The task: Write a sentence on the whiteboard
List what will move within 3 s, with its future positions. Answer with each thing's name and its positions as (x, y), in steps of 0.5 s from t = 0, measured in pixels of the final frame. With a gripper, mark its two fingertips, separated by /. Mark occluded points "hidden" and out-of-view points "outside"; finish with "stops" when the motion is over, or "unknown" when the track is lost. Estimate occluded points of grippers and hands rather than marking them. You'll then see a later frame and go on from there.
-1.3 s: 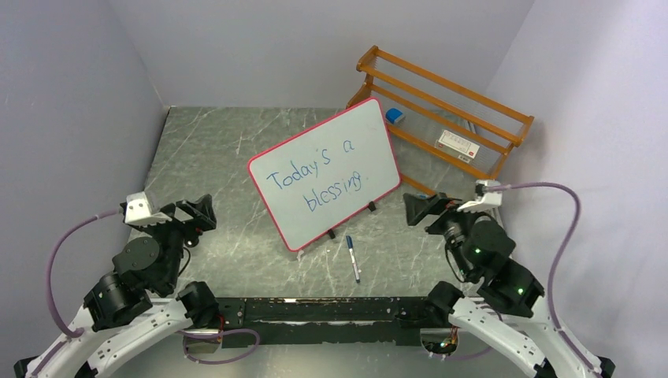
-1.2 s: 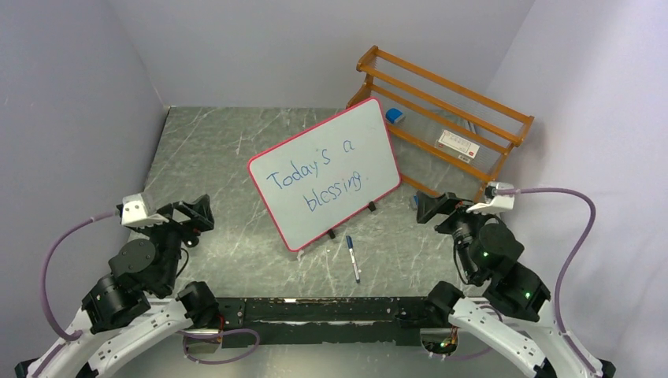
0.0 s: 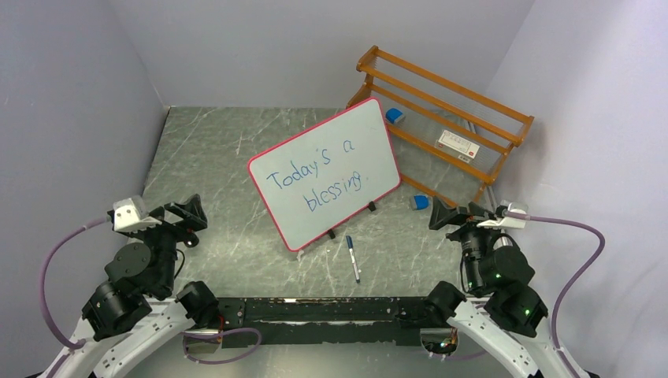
robot's left gripper: (163, 205)/(195, 193) (169, 198)/(204, 188) stops

